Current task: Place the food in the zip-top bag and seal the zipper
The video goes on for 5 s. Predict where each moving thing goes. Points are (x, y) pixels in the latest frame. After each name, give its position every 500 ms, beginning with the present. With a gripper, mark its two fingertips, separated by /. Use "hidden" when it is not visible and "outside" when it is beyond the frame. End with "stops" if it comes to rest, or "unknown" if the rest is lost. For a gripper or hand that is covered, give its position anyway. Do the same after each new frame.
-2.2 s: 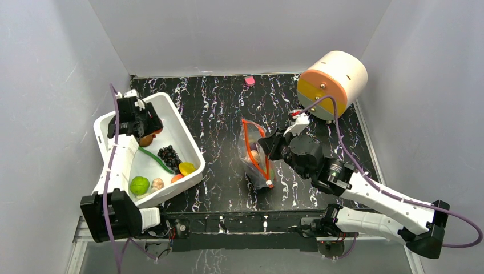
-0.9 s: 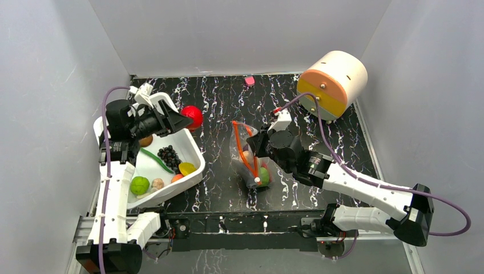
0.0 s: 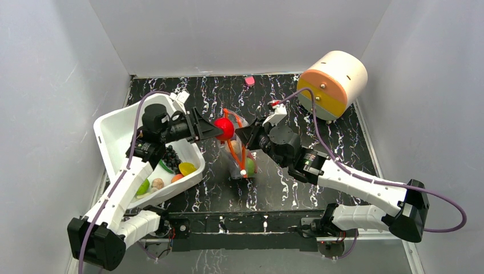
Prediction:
clear zip-top bag with orange zipper: (238, 145) (242, 148) (243, 150) (241, 151) (238, 148) (238, 146) (241, 152) (244, 150) (240, 151) (239, 152) (250, 152)
red apple: (223, 129) (231, 137) (236, 142) (235, 143) (231, 142) (234, 146) (237, 154) (241, 151) (242, 150) (245, 151) (250, 153)
round green fruit: (249, 166) (250, 168) (249, 171) (246, 172) (244, 169) (245, 169) (251, 170) (252, 168) (235, 171) (229, 171) (252, 172)
robot's left gripper: (217, 134)/(223, 132) (226, 142)/(233, 140) (225, 142)/(234, 139) (226, 146)/(236, 140) (227, 144)/(236, 139) (229, 143)/(237, 139) (226, 140)/(233, 138) (222, 141)/(228, 141) (229, 140)/(229, 140) (243, 143)/(243, 143) (235, 131)/(243, 132)
robot's right gripper: (237, 130)/(237, 130) (233, 130)/(233, 130) (227, 135)/(227, 135) (227, 134)/(227, 134) (229, 130)/(229, 130) (236, 130)/(236, 130) (239, 135)/(239, 135) (240, 134)/(240, 134) (243, 136)/(243, 136) (257, 139)/(257, 139) (263, 137)/(263, 137)

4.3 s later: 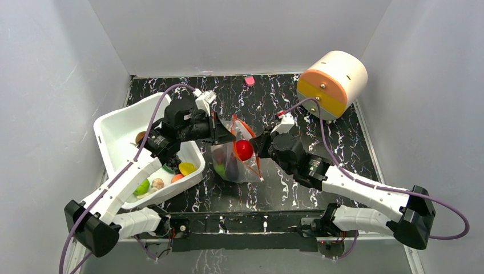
clear zip-top bag with orange zipper: (236, 151) (247, 152) (258, 153) (262, 153) (264, 152) (265, 150) stops
red apple: (244, 150) (248, 152) (253, 155) (256, 155) (257, 154) (258, 150) stops
round green fruit: (222, 170) (245, 171) (268, 172) (275, 172) (276, 172) (277, 169) stops
robot's left gripper: (237, 138)/(237, 138) (243, 140)/(244, 141) (215, 122)/(230, 123) (164, 118)/(179, 114) (143, 129)/(162, 122) (134, 132)/(151, 124) (138, 144)/(150, 137) (138, 147)/(148, 141) (133, 145)/(148, 136) (137, 142)/(153, 132) (137, 140)/(153, 131)
robot's right gripper: (251, 140)/(251, 140) (261, 137)/(261, 137) (263, 137)/(263, 137) (266, 137)/(266, 137) (267, 137)/(267, 137) (268, 133)/(268, 133) stops

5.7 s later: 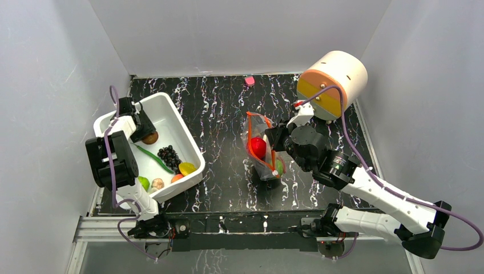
clear zip-top bag with orange zipper: (264, 147) (265, 146) (266, 146) (267, 147) (268, 148) (268, 147) (269, 147) (269, 147) (271, 146) (272, 145) (276, 145)
red apple: (258, 147) (259, 147) (259, 147) (260, 148) (261, 148) (262, 148) (264, 147) (264, 147) (265, 146) (267, 145) (271, 146)
round green fruit: (277, 167) (278, 167) (278, 167) (279, 167) (280, 168) (281, 168) (282, 167) (281, 167) (283, 167) (284, 167) (288, 169)
robot's left gripper: (145, 138)/(154, 133) (149, 136)/(160, 129) (146, 138)/(160, 130) (146, 137)/(161, 129) (150, 136)/(164, 130) (153, 139)/(168, 134) (150, 136)/(166, 130) (151, 134)/(166, 129) (152, 135)/(167, 131) (152, 135)/(164, 131) (155, 139)/(167, 135)
robot's right gripper: (267, 130)/(267, 130) (268, 129)/(268, 129) (270, 129)/(270, 129) (271, 130)/(271, 130) (271, 131)/(271, 131) (273, 132)/(273, 132) (275, 131)/(275, 131) (274, 131)/(274, 131) (277, 130)/(277, 130) (280, 129)/(280, 129) (284, 131)/(284, 131)

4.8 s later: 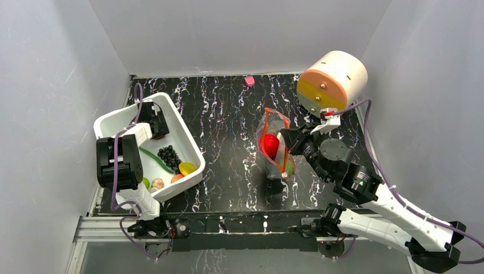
clear zip-top bag with orange zipper: (275, 145) (278, 147) (274, 149) (273, 150) (273, 151) (271, 153) (264, 157) (254, 154) (246, 147) (243, 145) (242, 143)
red apple: (270, 145) (273, 148) (269, 151) (268, 152) (267, 152) (265, 153) (257, 157) (248, 155) (239, 148) (235, 147) (232, 146)
brown fruit half with pale cut face: (158, 132) (161, 138) (162, 140) (163, 140) (163, 139) (159, 137) (160, 127) (172, 118) (185, 113) (204, 119) (223, 125)
round green fruit: (287, 167) (289, 171) (287, 172) (286, 172) (286, 173) (285, 174) (277, 175) (268, 172) (259, 165) (256, 163) (253, 162)
robot's left gripper: (152, 136)/(164, 132) (156, 142)/(167, 138) (154, 142)/(165, 138) (153, 144)/(170, 138) (157, 144)/(171, 140) (152, 141)/(166, 137) (151, 131)/(165, 126) (170, 124)/(182, 120) (181, 119)/(191, 116) (195, 124)/(202, 121) (222, 134)/(230, 132)
robot's right gripper: (282, 129)/(282, 129) (285, 132)/(285, 132) (280, 134)/(280, 134) (278, 135)/(278, 135) (278, 135)/(278, 135) (275, 137)/(275, 137) (262, 140)/(262, 140) (253, 136)/(253, 136) (248, 132)/(248, 132) (242, 128)/(242, 128) (239, 125)/(239, 125)

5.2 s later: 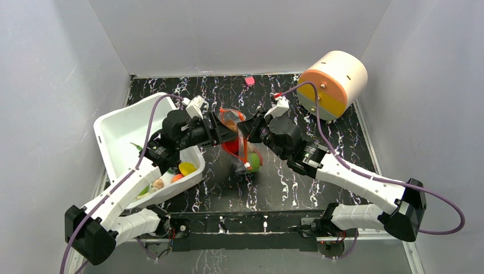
clear zip-top bag with orange zipper: (241, 142) (242, 144) (240, 145) (241, 146) (241, 147) (244, 152) (244, 150) (244, 148) stops
red apple: (231, 145) (231, 146) (230, 147) (232, 148) (232, 148) (236, 154) (237, 154) stops
brown fruit half with pale cut face: (230, 127) (231, 136) (233, 141) (232, 140) (232, 142) (230, 151) (233, 148) (233, 148) (234, 147) (234, 146) (237, 144)
robot's left gripper: (228, 137)/(238, 135) (227, 138)/(240, 135) (225, 139)/(238, 135) (222, 138)/(237, 134) (225, 134)/(240, 131) (218, 134)/(233, 132) (219, 147)/(227, 146) (227, 150)/(234, 149) (224, 151)/(234, 150) (227, 150)/(234, 149) (232, 149)/(236, 148)
robot's right gripper: (238, 124)/(238, 124) (235, 124)/(235, 124) (237, 127)/(237, 127) (238, 128)/(238, 128) (238, 128)/(238, 128) (240, 135)/(240, 135) stops

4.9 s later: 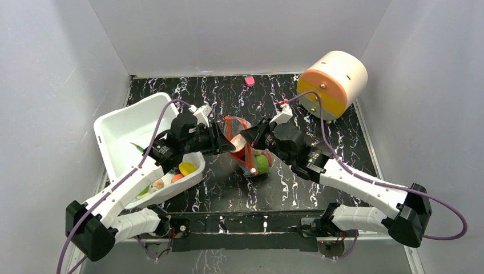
clear zip-top bag with orange zipper: (247, 147) (246, 148) (246, 142) (244, 147) (244, 150) (247, 149) (241, 139) (239, 137) (238, 138) (241, 146) (242, 151)
red apple: (239, 151) (237, 152) (238, 143) (236, 146) (237, 149) (242, 147) (243, 136) (241, 133) (240, 132) (239, 138) (236, 142)
round green fruit: (261, 163) (255, 168) (258, 163) (255, 170) (257, 170) hidden hidden (236, 162) (237, 162) (249, 168) (254, 174)
robot's left gripper: (230, 149)/(236, 148) (233, 151)/(239, 149) (223, 147)/(233, 145) (225, 136)/(233, 136) (229, 134)/(229, 134) (237, 130)/(237, 130) (232, 119)/(232, 119) (230, 117)/(230, 117) (229, 118)/(229, 118) (218, 117)/(226, 117) (220, 128)/(225, 144)
robot's right gripper: (242, 132)/(242, 132) (238, 132)/(238, 132) (245, 124)/(245, 124) (245, 128)/(245, 128) (241, 134)/(241, 134) (241, 138)/(247, 134) (257, 146)/(265, 137) (263, 165)/(270, 155) (262, 158)/(263, 158) (264, 150)/(264, 150) (258, 151)/(258, 151)

